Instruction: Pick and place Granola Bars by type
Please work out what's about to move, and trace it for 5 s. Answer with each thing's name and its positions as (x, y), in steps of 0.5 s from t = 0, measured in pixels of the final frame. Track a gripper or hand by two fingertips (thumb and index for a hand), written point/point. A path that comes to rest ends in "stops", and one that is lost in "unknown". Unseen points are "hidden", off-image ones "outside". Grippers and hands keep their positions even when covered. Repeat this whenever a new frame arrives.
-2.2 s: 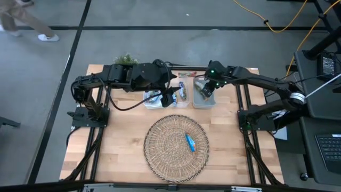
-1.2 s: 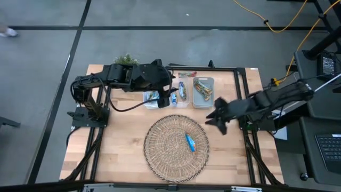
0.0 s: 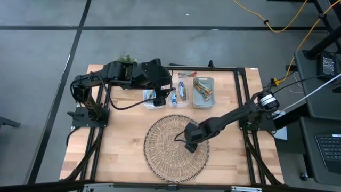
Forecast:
blue granola bar: hidden hidden (192, 128) (208, 111) (219, 95) (215, 88) (211, 81) (206, 83) (201, 90) stops
robot's left gripper: (172, 78)/(173, 89) (172, 79)/(173, 90) (172, 79)/(173, 90) (171, 80)/(173, 90) (171, 79)/(173, 90) (170, 77)/(173, 88) (170, 77)/(173, 87) (170, 76)/(173, 87) (170, 75)/(173, 86) (169, 74)/(173, 84) (166, 64)/(170, 75)
robot's right gripper: (189, 144)/(194, 137) (190, 143)/(193, 140) (194, 136)/(194, 135) (209, 108)/(210, 106) (223, 91)/(224, 89) (232, 58)/(233, 57) (216, 73)/(217, 72) (209, 83)/(209, 83) (204, 88)/(205, 86) (199, 69)/(201, 62) (190, 65)/(191, 58)

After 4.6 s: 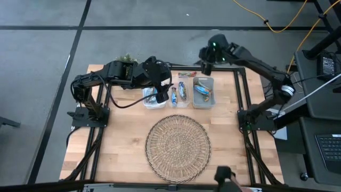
hand on the right: outside (210, 173)/(213, 163) (209, 178)/(212, 169) (208, 180)/(210, 170) stops
robot's left gripper: (169, 74)/(173, 84) (165, 63)/(169, 73) stops
robot's right gripper: (198, 65)/(200, 56) (189, 66)/(190, 60) (191, 73)/(192, 68) (190, 76)/(191, 71) (188, 76)/(189, 71) (187, 77)/(188, 73) (189, 77)/(190, 74) (190, 76)/(190, 74) (191, 76)/(191, 75) (190, 73)/(190, 73) (190, 72)/(190, 71)

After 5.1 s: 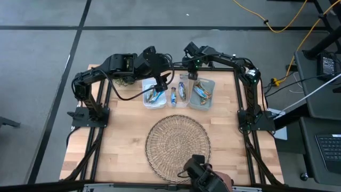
robot's right gripper: (189, 72)/(189, 69) (188, 74)/(189, 70) (190, 78)/(190, 74) (189, 78)/(189, 74) (193, 81)/(193, 77) (192, 79)/(192, 75) (191, 78)/(191, 77) (191, 76)/(191, 76) (189, 72)/(189, 72) (190, 79)/(190, 74) (189, 78)/(189, 75)

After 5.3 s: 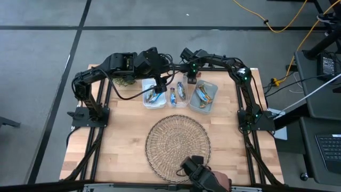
red and blue granola bar: (192, 75) (194, 71) (192, 61) (187, 57) (193, 57) (205, 57) (210, 58) (205, 59) (200, 60) (200, 59) (181, 52)
robot's left gripper: (168, 65)/(171, 75) (168, 65)/(171, 75) (168, 65)/(171, 75) (168, 64)/(170, 74) (166, 60)/(169, 70) (188, 64)/(189, 75) (200, 65)/(200, 78) (198, 55)/(201, 72) (202, 57)/(204, 69) (203, 62)/(203, 64) (188, 55)/(188, 56)
robot's right gripper: (190, 78)/(190, 76) (192, 73)/(192, 73) (189, 62)/(189, 62) (185, 58)/(185, 58) (192, 57)/(192, 57) (213, 48)/(213, 48) (208, 58)/(208, 58) (206, 62)/(206, 62) (201, 61)/(201, 61) (202, 62)/(201, 61) (221, 70)/(220, 59)

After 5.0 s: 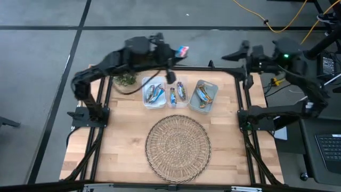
red and blue granola bar: (181, 52) (170, 53) (159, 54) (159, 70) (158, 82) (156, 89) stops
robot's left gripper: (188, 55)/(188, 56) (157, 54)/(157, 55) (156, 63)/(156, 63) (158, 81)/(158, 82) (157, 92)/(158, 93) (156, 92)/(158, 93) (149, 88)/(155, 91) (142, 82)/(145, 83) (97, 71)/(94, 79) (105, 86)/(102, 95) (132, 95)/(131, 103)
robot's right gripper: (221, 70)/(220, 59) (214, 80)/(217, 73) (210, 84)/(213, 78) (210, 89)/(212, 82) (210, 92)/(211, 84) (210, 91)/(211, 84) (210, 94)/(211, 87) (210, 96)/(210, 88) (209, 93)/(210, 86) (208, 92)/(209, 84) (206, 93)/(206, 85)

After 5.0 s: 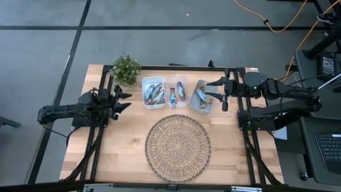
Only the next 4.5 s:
robot's left gripper: (132, 95)/(131, 103) (137, 99)/(137, 107) (137, 100)/(137, 107) (136, 104)/(135, 112) stops
robot's right gripper: (206, 93)/(206, 85) (206, 93)/(206, 86) (206, 93)/(206, 85) (204, 92)/(205, 84) (200, 104)/(200, 97) (206, 113)/(205, 108) (208, 118)/(207, 113) (215, 116)/(214, 111) stops

